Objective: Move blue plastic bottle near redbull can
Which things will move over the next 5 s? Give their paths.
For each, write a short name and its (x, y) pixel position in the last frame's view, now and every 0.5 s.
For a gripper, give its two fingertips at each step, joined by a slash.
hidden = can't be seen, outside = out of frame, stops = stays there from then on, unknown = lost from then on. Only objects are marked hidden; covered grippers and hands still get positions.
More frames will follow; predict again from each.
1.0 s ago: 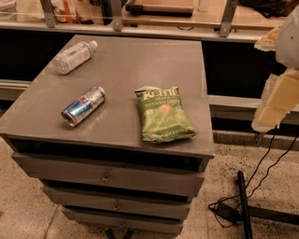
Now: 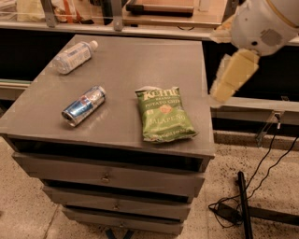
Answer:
robot gripper with yellow fingers: (214, 103)/(211, 36) (157, 81)/(164, 27) (100, 67)/(125, 18) (52, 53)/(74, 12) (34, 50)/(57, 12) (30, 50)/(57, 13) (51, 48)/(77, 12) (74, 49)/(99, 14) (88, 54)/(113, 21) (85, 61)/(108, 28) (68, 73)/(91, 40)

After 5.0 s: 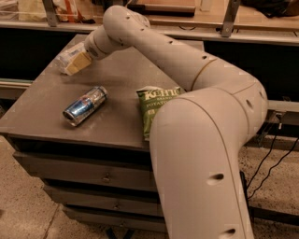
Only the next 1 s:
robot gripper with yellow fingers: (68, 73)/(91, 40) (81, 70)/(102, 38) (88, 66)/(110, 34)

